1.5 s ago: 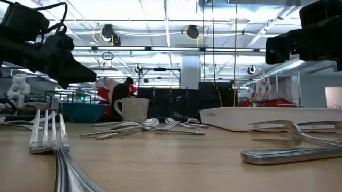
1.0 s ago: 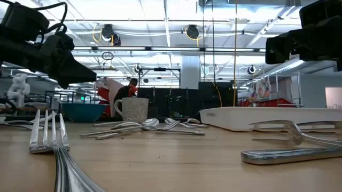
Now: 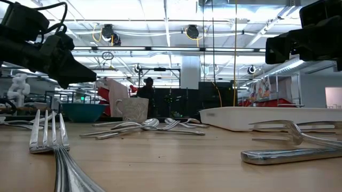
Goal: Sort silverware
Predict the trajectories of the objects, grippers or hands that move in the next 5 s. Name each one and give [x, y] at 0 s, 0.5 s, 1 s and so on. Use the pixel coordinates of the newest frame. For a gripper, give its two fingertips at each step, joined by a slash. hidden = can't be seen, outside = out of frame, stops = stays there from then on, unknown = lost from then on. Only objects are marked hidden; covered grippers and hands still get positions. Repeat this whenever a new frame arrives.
robot's left gripper: [96, 82]/[95, 78] [96, 82]/[95, 78] [96, 82]/[95, 78] [99, 72]/[99, 69] [102, 44]/[102, 37] [99, 12]/[96, 3] outside [68, 54]/[71, 49] [62, 78]/[62, 73] [47, 99]/[57, 98] [49, 108]/[59, 105]
robot's right gripper: [288, 32]/[268, 39] [287, 30]/[268, 37] [286, 20]/[267, 33] outside/[254, 16] [256, 22]/[255, 34] [256, 9]/[253, 24] outside outside/[255, 3] [251, 2]/[252, 11] [246, 8]/[247, 16] [244, 11]/[245, 18]

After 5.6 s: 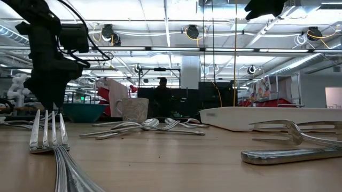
silver spoon: [30, 121] [30, 121] [32, 122] [33, 122] [32, 122] [33, 118] [56, 95] [103, 61] [135, 43] [165, 36] [197, 37]
robot's left gripper: [49, 112]/[59, 108] [48, 114]/[58, 111] [49, 120]/[58, 115] [54, 126]/[65, 120] [55, 127]/[65, 122] [61, 124]/[63, 123] [93, 98]/[94, 97] [128, 53]/[129, 52] [163, 20]/[164, 20] [170, 31]/[171, 31] [217, 28]/[218, 29]
robot's right gripper: [244, 11]/[245, 18] [244, 10]/[245, 18] [244, 10]/[245, 18] [244, 10]/[245, 18] [244, 10]/[245, 18] [244, 11]/[245, 19] [244, 11]/[245, 19] [238, 25]/[242, 29] [205, 9]/[211, 18] outside outside

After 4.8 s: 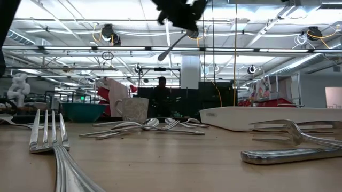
silver spoon: [179, 43] [225, 28] [245, 39] [229, 60] [198, 78] [189, 81] [205, 83] [217, 89] [217, 95] [217, 102] hidden
robot's left gripper: [198, 29]/[198, 29] [244, 27]/[243, 28] [268, 52]/[268, 53] [209, 60]/[210, 61] [187, 84]/[188, 84] [189, 84]/[190, 83] [206, 80]/[206, 79] [220, 87]/[221, 86] [217, 95]/[218, 95] [219, 103]/[219, 103] [219, 107]/[221, 106]
robot's right gripper: outside outside outside outside/[255, 0] outside stops

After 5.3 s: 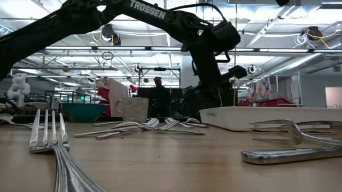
silver spoon: [130, 129] [130, 129] [130, 129] [130, 129] [130, 129] [130, 129] [130, 129] [130, 129] [126, 129] [128, 127] [149, 120]
silver fork: [128, 129] [128, 129] [128, 129] [128, 129] [128, 129] [128, 129] [128, 129] [128, 129] [126, 129] [121, 130] [121, 131]
curved silver utensil: [158, 129] [158, 129] [158, 129] [158, 129] [158, 129] [158, 129] [158, 129] [158, 129] [158, 129] [158, 129] [150, 128]
robot's left gripper: [220, 107]/[225, 105] [229, 97]/[234, 94] [197, 9]/[201, 5] [152, 17]/[153, 14] [154, 63]/[154, 60] [150, 99]/[149, 97] [150, 120]/[149, 118] [152, 115]/[151, 111] [148, 127]/[146, 123] [152, 128]/[152, 127] [174, 113]/[174, 113]
robot's right gripper: outside outside outside outside/[246, 7] outside/[242, 7] outside/[240, 4] stops

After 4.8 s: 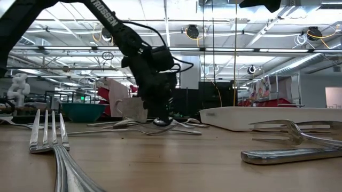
silver spoon: [141, 124] [161, 113] [185, 86] [205, 68] [208, 84] [211, 100] hidden hidden hidden hidden hidden
curved silver utensil: [156, 128] [142, 127] stops
robot's left gripper: [166, 122]/[166, 122] [179, 101]/[179, 101] [198, 62]/[198, 62] [216, 70]/[216, 70] [220, 96]/[220, 96] [218, 101]/[219, 101] [218, 103]/[221, 100] [221, 62]/[223, 57] [229, 47]/[224, 43] [249, 71]/[242, 70] [256, 114]/[249, 115]

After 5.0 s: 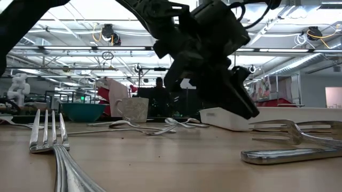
silver fork: [304, 135] [304, 135] [302, 124] [286, 83] [252, 54] [247, 69] [242, 84] [237, 98] [240, 98] [244, 97] [246, 97]
robot's left gripper: [256, 114]/[249, 115] [272, 127]/[267, 127] [265, 125]/[264, 125] [242, 94]/[242, 94] [211, 60]/[211, 60] [204, 76]/[204, 76] [223, 66]/[223, 66] [227, 90]/[227, 90] [228, 89]/[228, 89] [238, 88]/[238, 88] [240, 90]/[240, 91]
robot's right gripper: outside/[243, 1] outside/[244, 2] outside/[244, 2] outside outside outside outside stops

